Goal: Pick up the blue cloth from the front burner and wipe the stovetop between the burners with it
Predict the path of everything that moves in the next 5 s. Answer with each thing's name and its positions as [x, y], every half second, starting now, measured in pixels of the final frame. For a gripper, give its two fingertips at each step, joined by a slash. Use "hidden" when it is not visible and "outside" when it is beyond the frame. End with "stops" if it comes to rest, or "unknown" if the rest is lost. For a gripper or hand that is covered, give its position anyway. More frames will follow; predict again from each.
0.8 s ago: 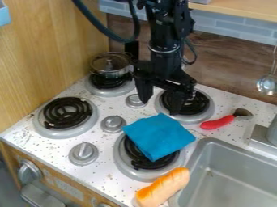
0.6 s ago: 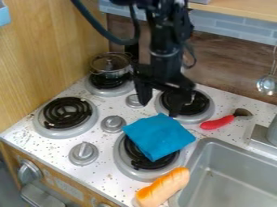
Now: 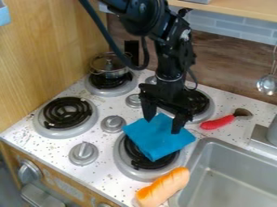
blue cloth: [158, 137] [158, 137] [159, 136] [162, 133] [156, 126] [141, 121] [126, 117] [120, 108] [109, 102] [109, 102] [117, 108]
black robot gripper: [148, 121]/[174, 134] [151, 125]/[177, 136] [151, 128]/[175, 139] [156, 129]/[174, 137] [155, 124]/[165, 128] [143, 119]/[149, 122] [128, 117]/[134, 120] [121, 108]/[128, 111] [112, 102]/[119, 105] [112, 102]/[119, 104] [118, 107]/[126, 110]

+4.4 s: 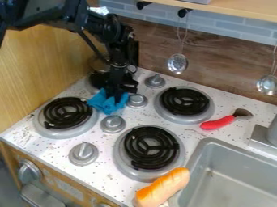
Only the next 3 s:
blue cloth: [108, 101] [115, 107] [122, 112] [130, 117] [131, 119] [126, 116] [120, 112]
black robot gripper: [110, 101]/[117, 103] [117, 106]/[124, 109] [124, 112]/[131, 114] [131, 118]/[138, 120] [132, 119]/[140, 121] [126, 115]/[133, 118] [119, 112]/[126, 114]

